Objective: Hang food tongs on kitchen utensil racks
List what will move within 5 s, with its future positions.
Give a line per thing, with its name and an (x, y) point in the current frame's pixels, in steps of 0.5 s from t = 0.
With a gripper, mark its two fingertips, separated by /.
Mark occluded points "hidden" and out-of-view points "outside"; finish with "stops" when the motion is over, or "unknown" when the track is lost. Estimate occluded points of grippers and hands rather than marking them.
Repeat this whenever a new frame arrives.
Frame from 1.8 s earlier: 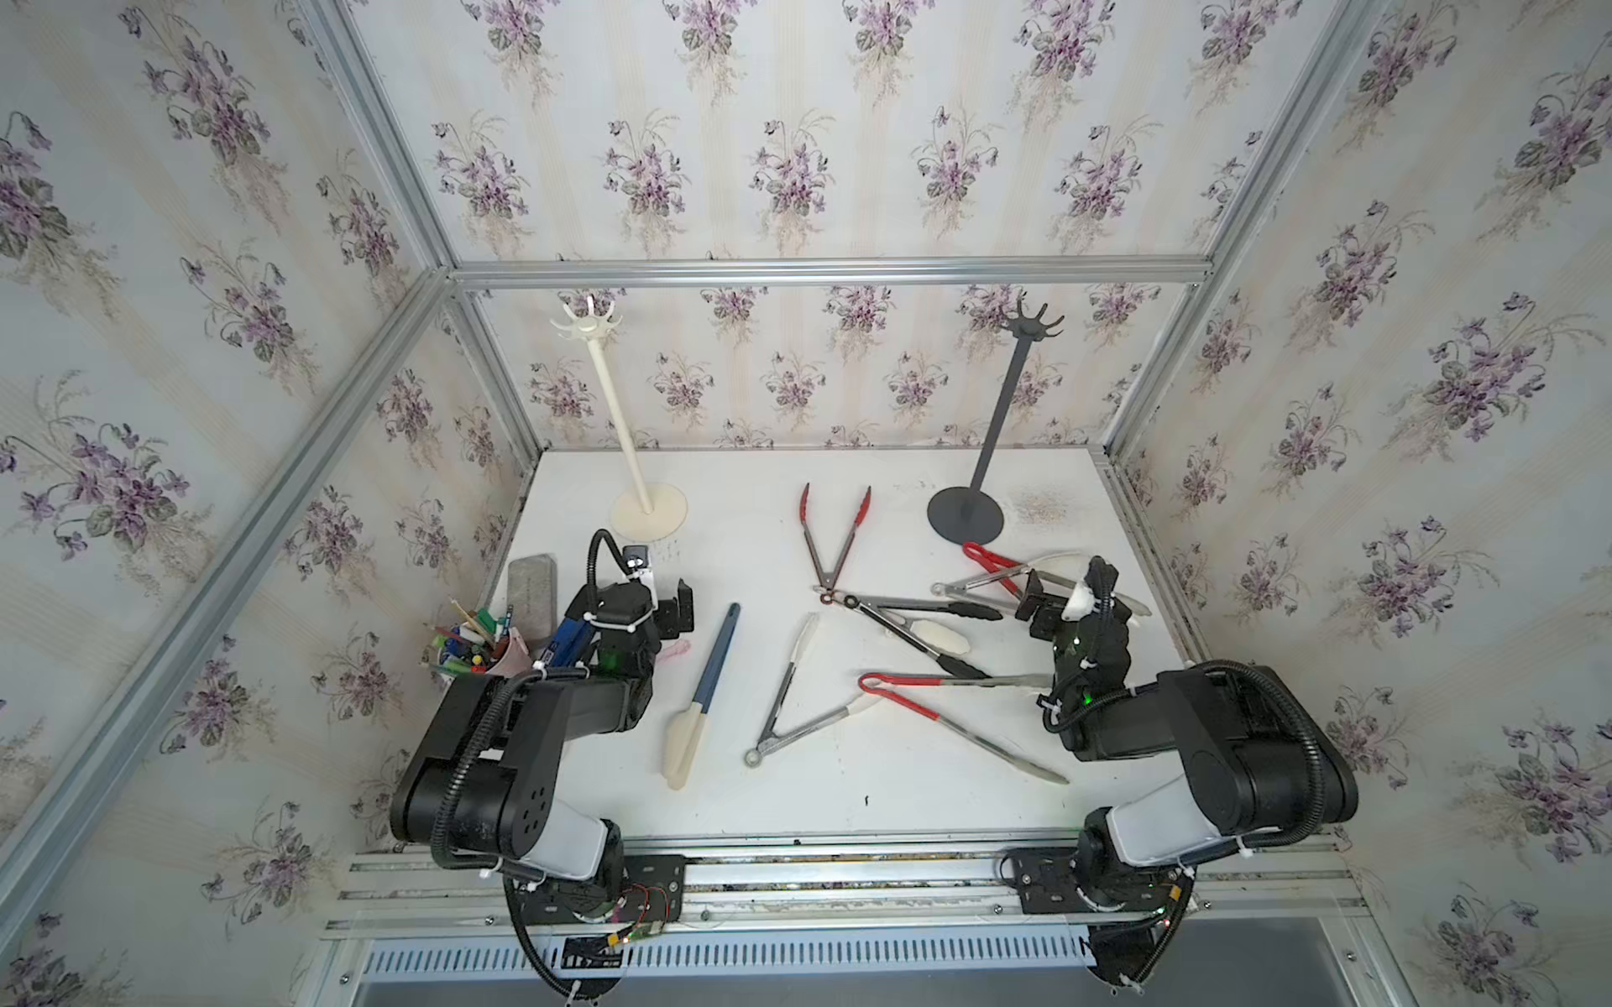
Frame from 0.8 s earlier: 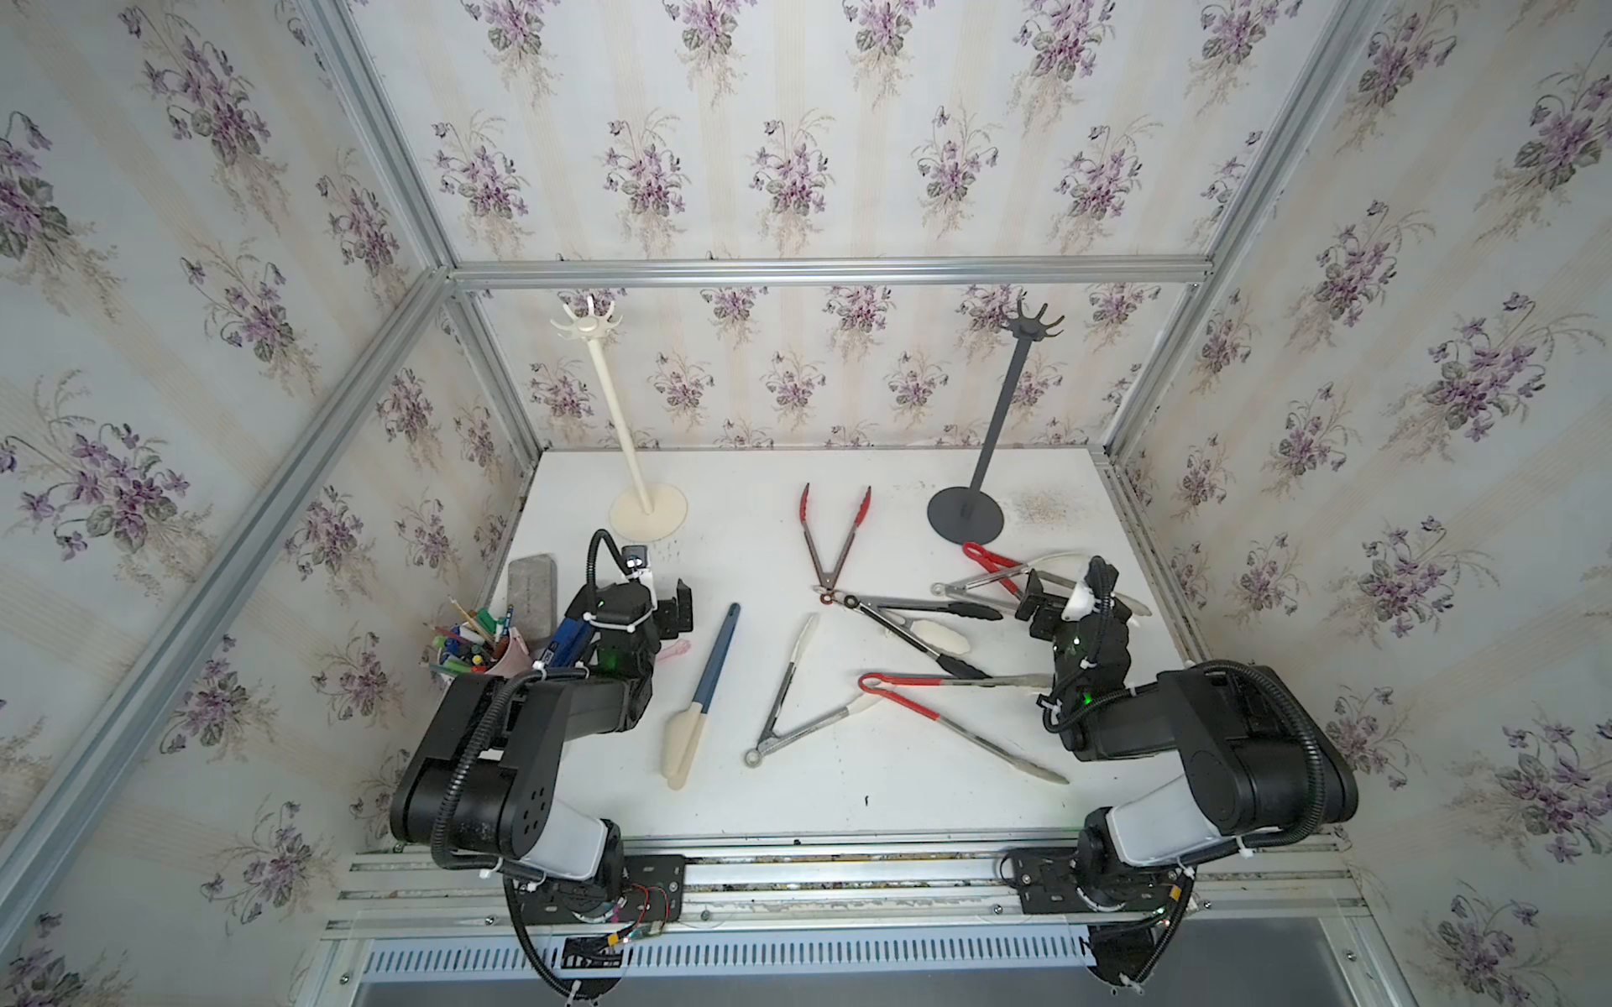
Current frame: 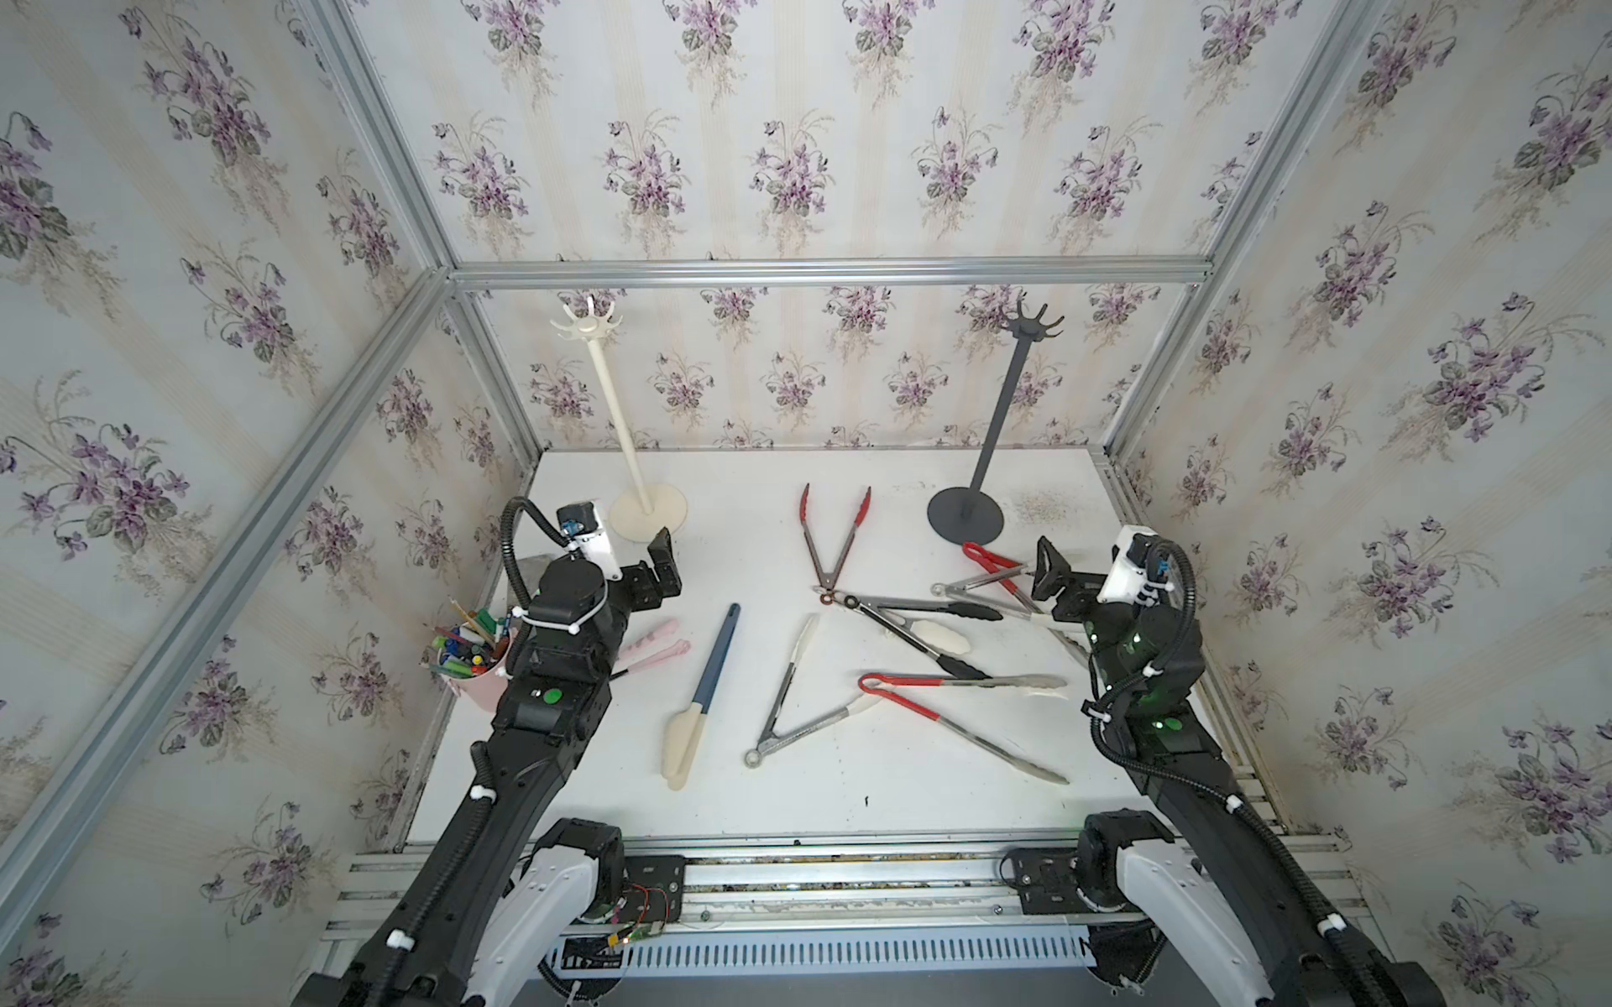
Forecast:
dark grey utensil rack: (990, 438) (990, 438) (990, 438) (990, 438) (990, 438) (990, 438) (990, 439) (986, 443) (966, 455) (936, 466) (904, 481)
robot's left gripper: (596, 544)/(666, 533) (632, 564)/(702, 564) (633, 573)/(703, 578) (629, 579)/(700, 584) (626, 584)/(698, 588) (623, 593)/(694, 597) stops
robot's right gripper: (1045, 539)/(1114, 546) (1007, 522)/(1063, 521) (993, 461)/(1043, 458) (996, 421)/(1039, 420) (996, 399)/(1031, 398) (997, 388)/(1022, 386) (995, 385)/(1007, 383) (994, 389)/(1003, 388) (973, 400)/(982, 398) (939, 413)/(948, 410) (906, 426)/(915, 423)

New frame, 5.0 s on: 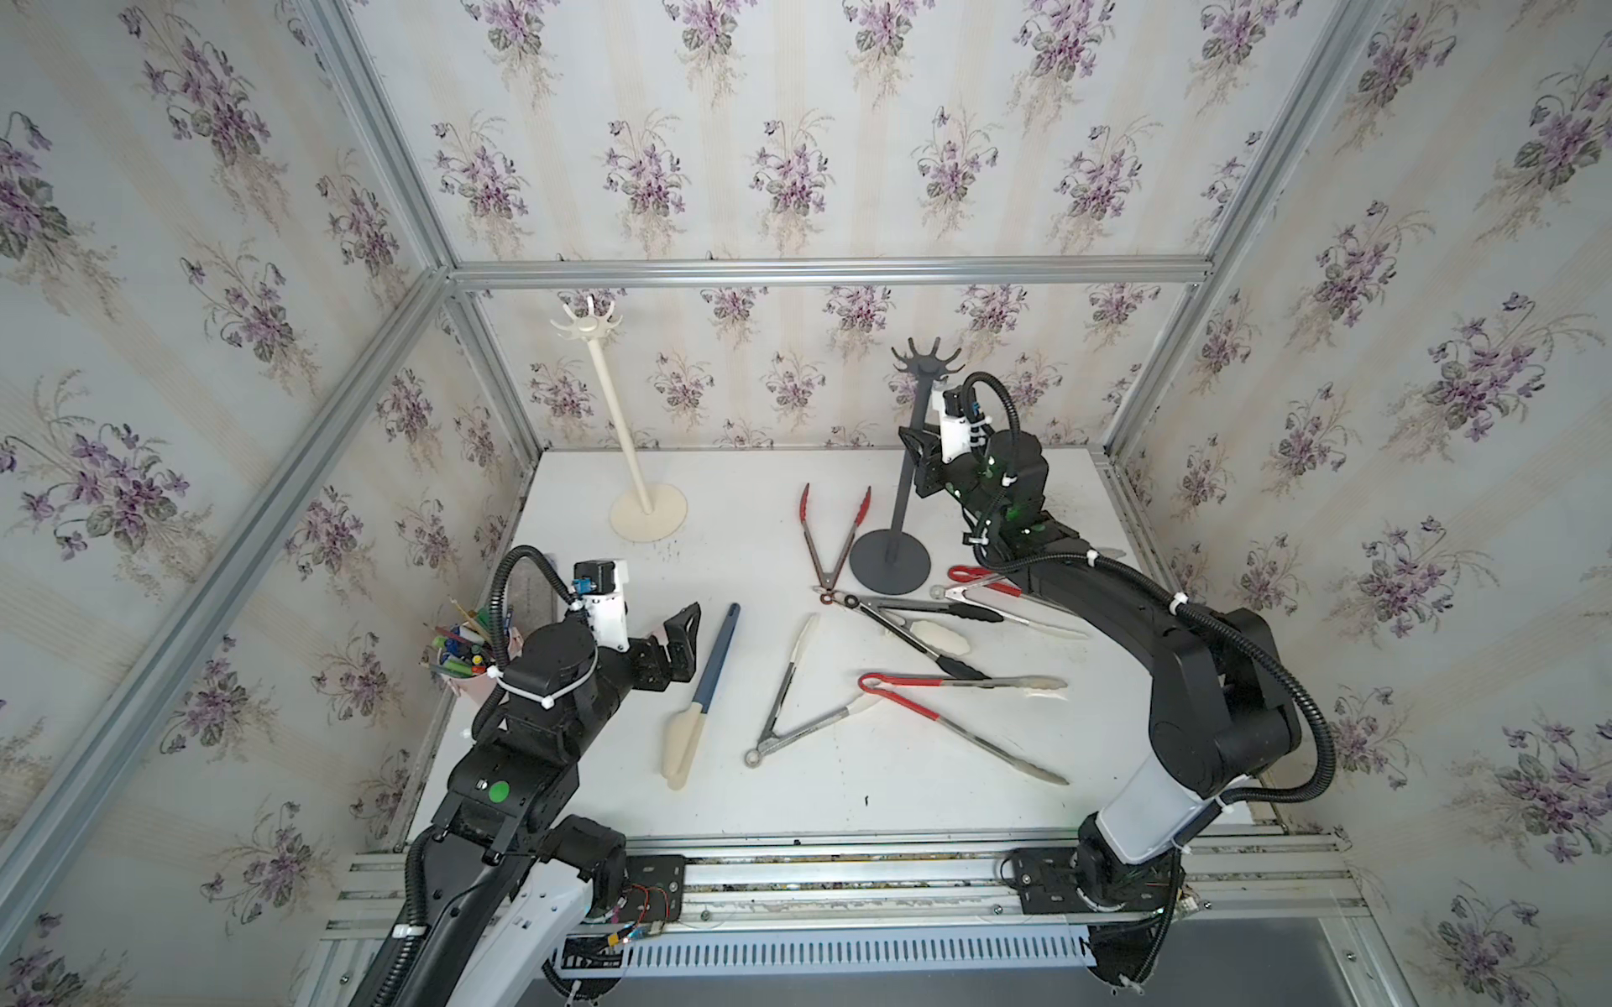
robot's left gripper: (628, 604)/(697, 608) (626, 606)/(695, 610) (631, 609)/(699, 612) (635, 615)/(703, 617) (642, 617)/(708, 618) (656, 617)/(721, 620) (688, 597)/(751, 627) (691, 562)/(754, 610) stops
robot's right gripper: (906, 426)/(915, 423) (899, 431)/(908, 427) (903, 438)/(914, 434) (900, 448)/(931, 437) (899, 468)/(956, 450) (914, 523)/(969, 509) (911, 609)/(958, 599) (900, 694)/(947, 678) (902, 719)/(940, 703) (911, 721)/(942, 709) (915, 718)/(933, 711)

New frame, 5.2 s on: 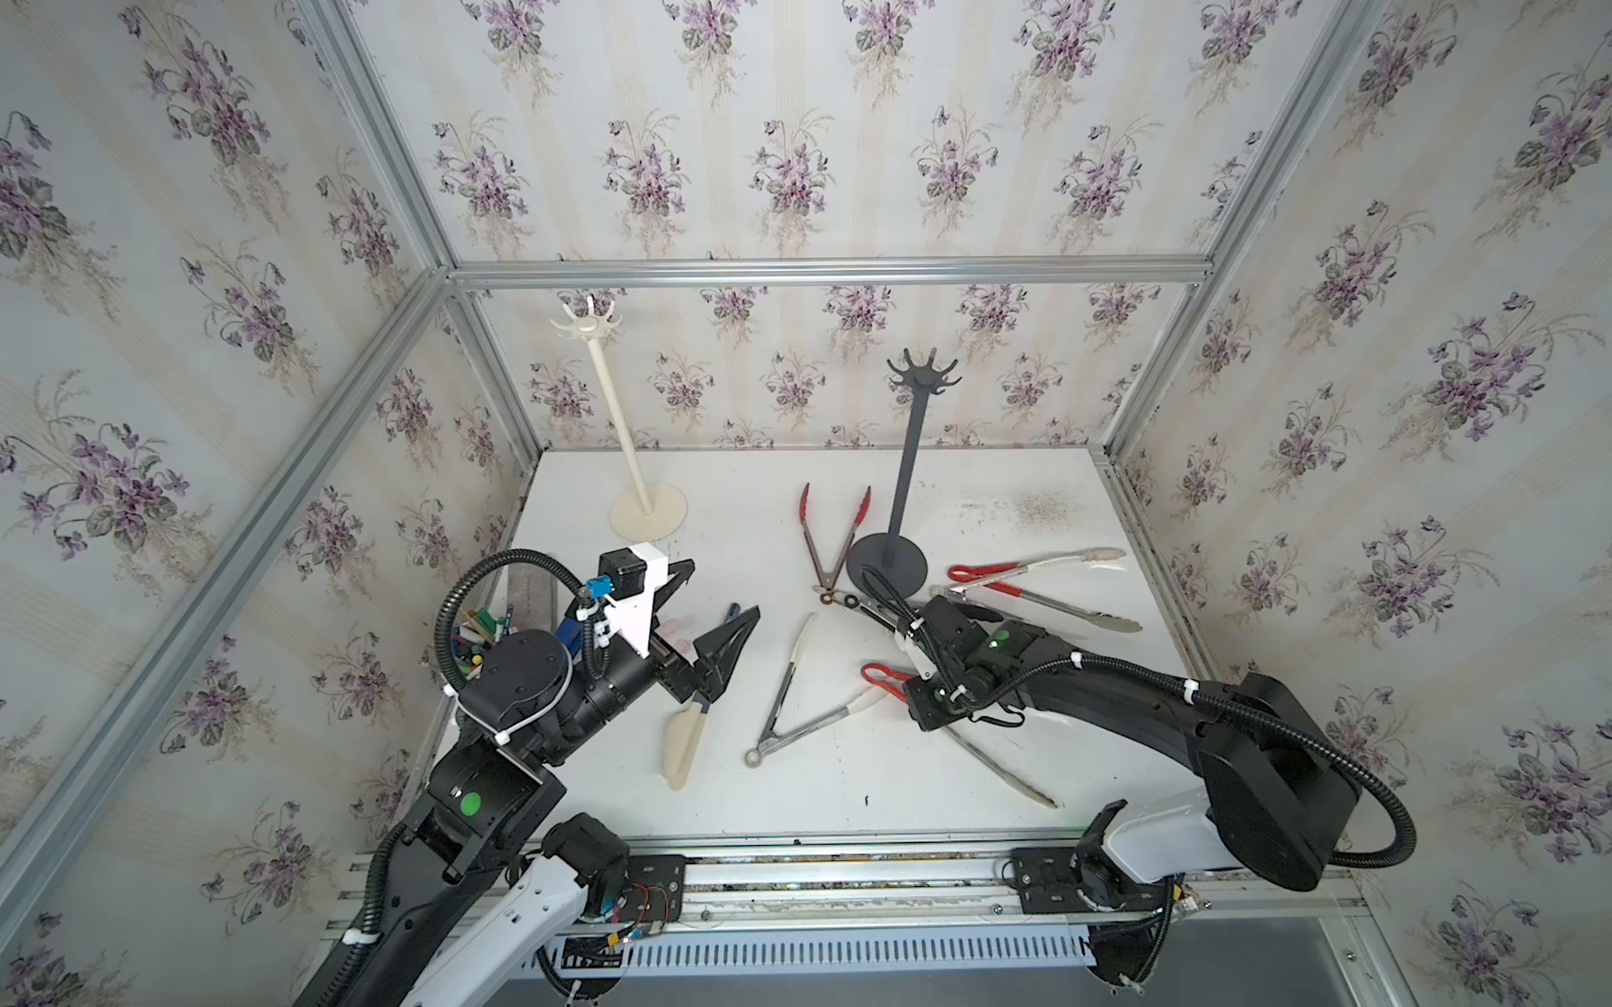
red-handled steel tongs: (965, 710) (958, 721) (947, 733) (948, 723) (952, 700) (954, 655) (954, 602) (961, 557) (966, 526) (963, 514) (959, 501)
robot's right gripper: (914, 712)/(927, 707) (916, 694)/(921, 692) (910, 701)/(929, 694) (905, 704)/(917, 700) (912, 675)/(915, 674) (915, 626)/(918, 625) (924, 572)/(926, 571) (939, 528)/(942, 527) (947, 495)/(950, 494) (942, 475)/(945, 475) (939, 465)/(942, 465)

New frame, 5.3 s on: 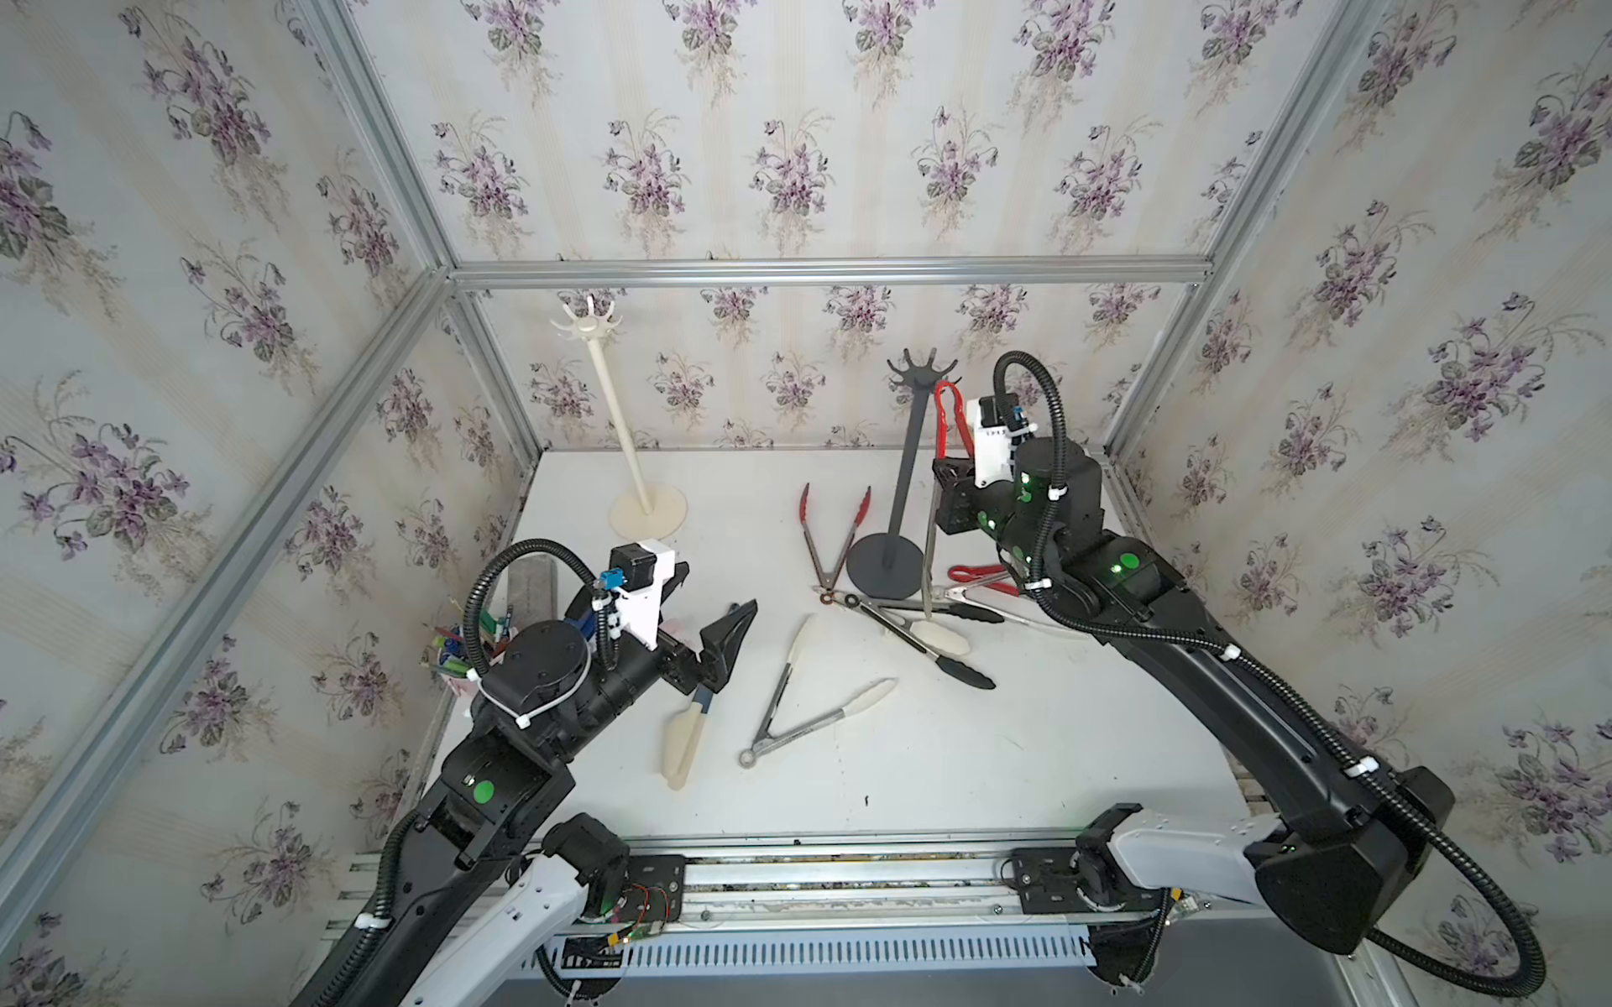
red-handled steel tongs: (957, 493) (955, 490) (953, 488) (947, 488) (934, 474) (929, 466) stops
robot's left gripper: (690, 566)/(755, 605) (691, 566)/(755, 604) (693, 566)/(757, 603) (693, 565)/(758, 603) (693, 567)/(757, 605) (695, 569)/(759, 606) (700, 575)/(764, 594) (704, 629)/(776, 633) (679, 671)/(750, 669) (673, 699)/(736, 685) (686, 696)/(742, 683)
robot's right gripper: (938, 463)/(940, 463) (930, 463)/(933, 463) (939, 464)/(941, 464) (934, 464)/(937, 464) (931, 467)/(939, 466) (931, 473)/(970, 471) (951, 513)/(1013, 507) (962, 583)/(1013, 573) (963, 642)/(1007, 626) (954, 660)/(999, 648) (952, 655)/(998, 646)

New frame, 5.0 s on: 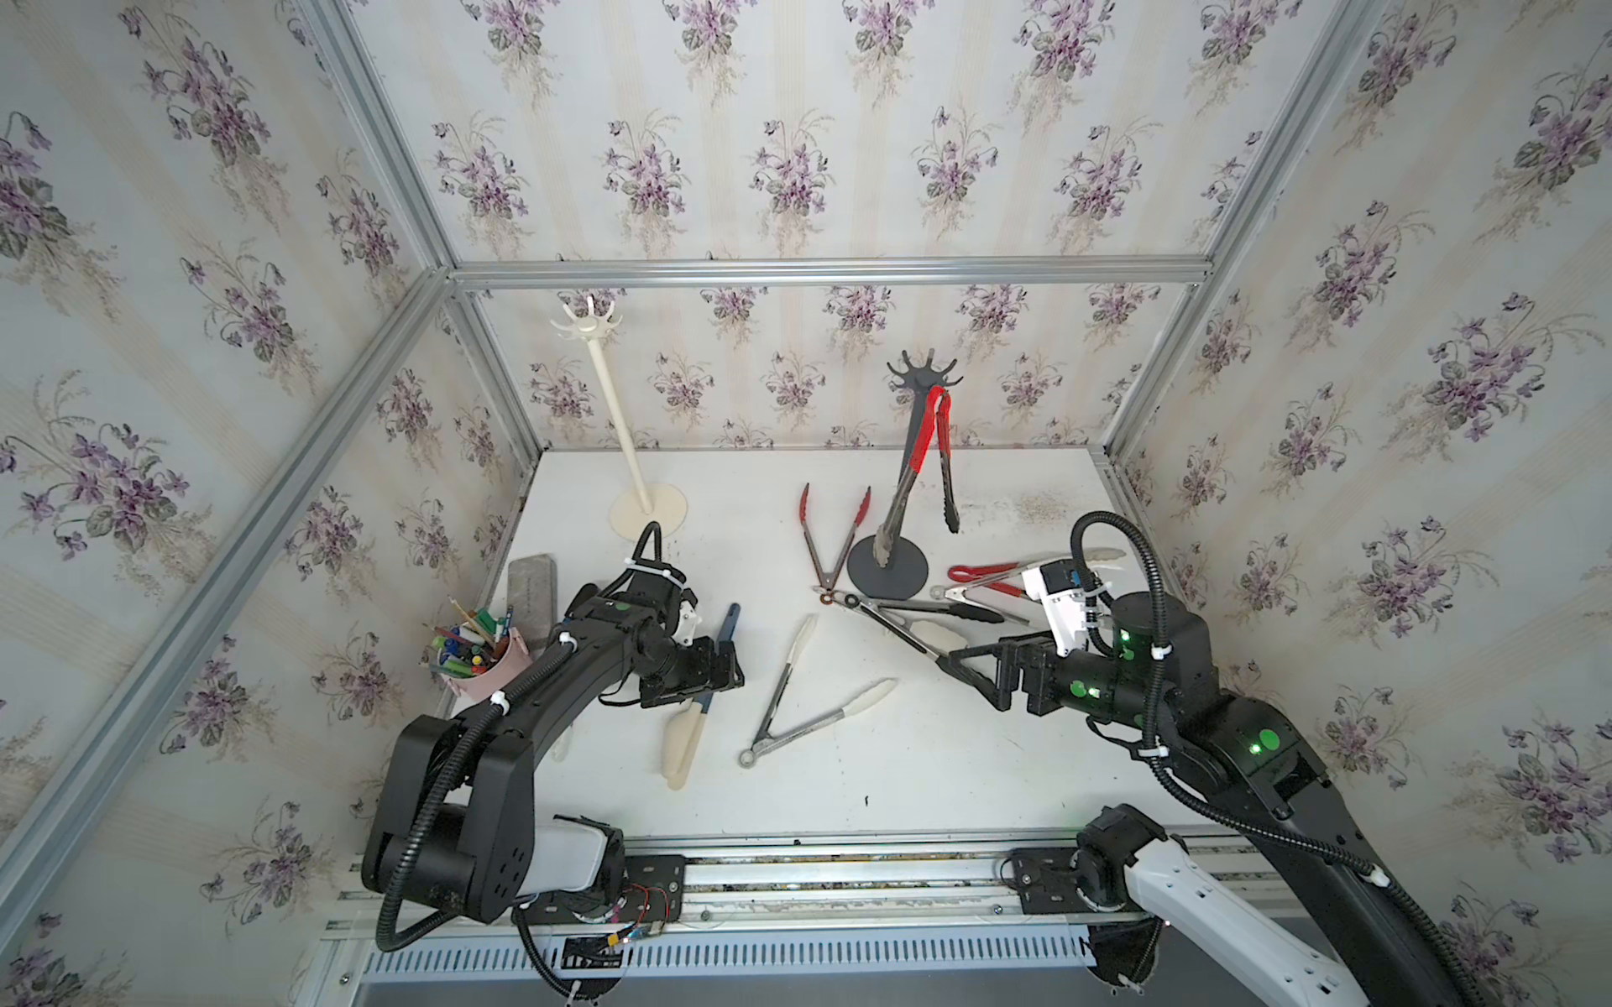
blue tongs with cream tips: (700, 700) (703, 700) (713, 701) (724, 701) (730, 697) (735, 693) (744, 695) (746, 695) (746, 695) (739, 689) (743, 650)
robot's left gripper: (686, 696)/(742, 683) (699, 703)/(744, 693) (713, 706)/(739, 701) (722, 703)/(734, 701) (730, 703)/(739, 702) (742, 693)/(750, 694) (735, 685)/(764, 692) (741, 699)/(766, 706) (740, 707)/(755, 712) (745, 707)/(751, 710) (747, 675)/(753, 676)

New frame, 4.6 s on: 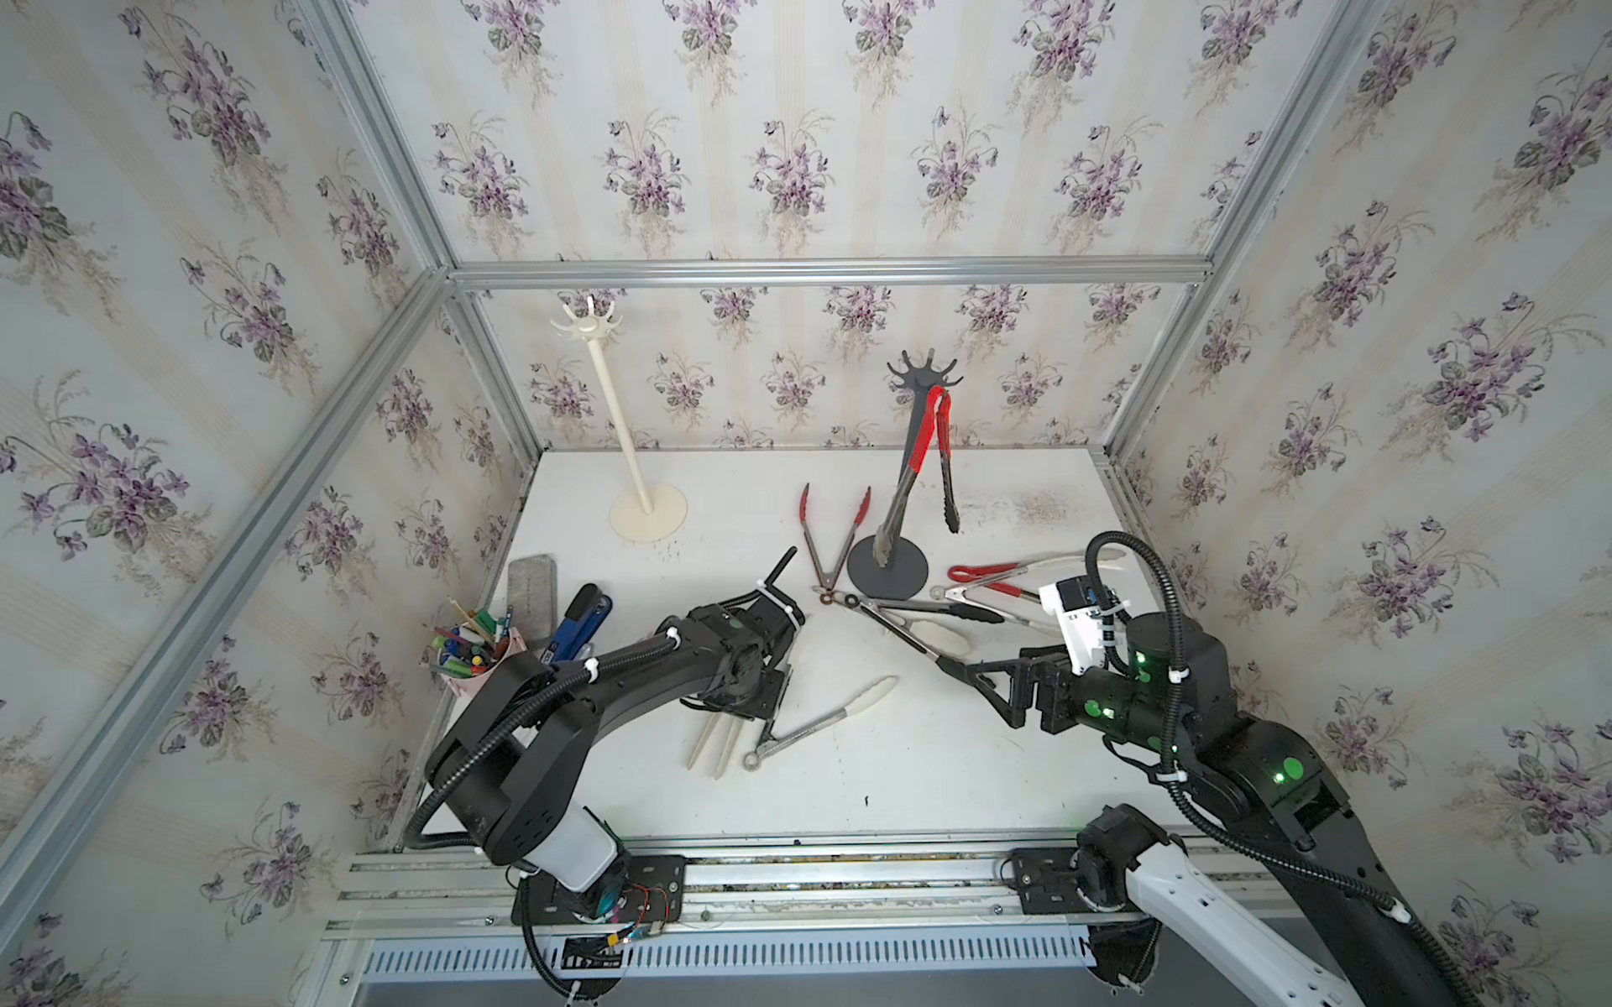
blue tongs with cream tips: (738, 687) (744, 641) (750, 574) (757, 535) (781, 515) (838, 490) (883, 478) (890, 469) stops
robot's left gripper: (745, 704)/(751, 706) (748, 664)/(754, 666) (752, 605)/(758, 607) (756, 563)/(763, 566) (785, 553)/(792, 556) (841, 522)/(847, 525) (873, 515)/(879, 518) (887, 500)/(893, 503) stops
robot's right gripper: (968, 669)/(1019, 656) (966, 661)/(1016, 648) (963, 648)/(1016, 635) (965, 635)/(1019, 624) (967, 633)/(1022, 622) (970, 633)/(1025, 622) stops

